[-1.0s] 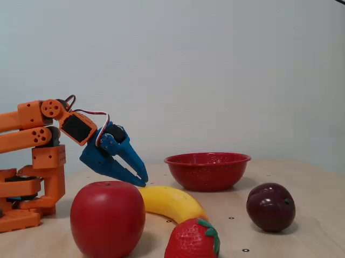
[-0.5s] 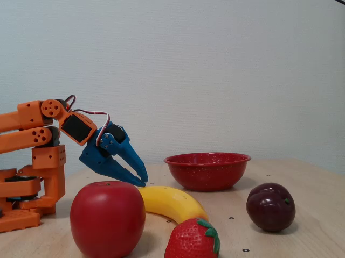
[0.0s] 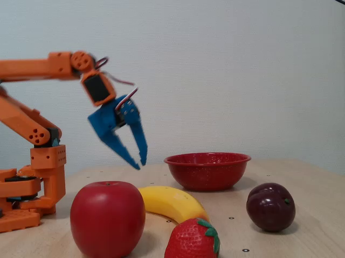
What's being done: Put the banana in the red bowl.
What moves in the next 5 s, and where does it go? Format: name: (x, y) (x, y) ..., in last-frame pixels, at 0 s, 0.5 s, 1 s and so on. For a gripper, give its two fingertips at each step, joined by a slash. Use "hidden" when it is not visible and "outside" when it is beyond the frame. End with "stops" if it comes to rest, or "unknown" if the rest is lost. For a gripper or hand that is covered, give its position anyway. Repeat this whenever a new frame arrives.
yellow banana: (168, 202) (168, 202) (168, 202) (168, 202) (168, 198) (165, 162) (169, 145) (176, 134) (189, 143) (202, 154) (211, 157)
blue robot gripper: (139, 169)/(144, 164) (118, 159)/(135, 157) (140, 190)/(182, 181) (154, 218)/(200, 206) (161, 217)/(195, 204) (162, 177)/(194, 165) (169, 157)/(197, 145) (178, 145)/(199, 131) (189, 151)/(212, 134) (195, 155)/(227, 133) (190, 120)/(195, 117)

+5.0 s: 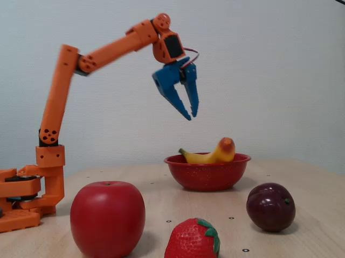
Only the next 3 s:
blue robot gripper: (190, 120)/(195, 117) (157, 132)/(161, 128) (134, 161)/(137, 156) (136, 181)/(139, 177) (141, 191)/(144, 187) stops

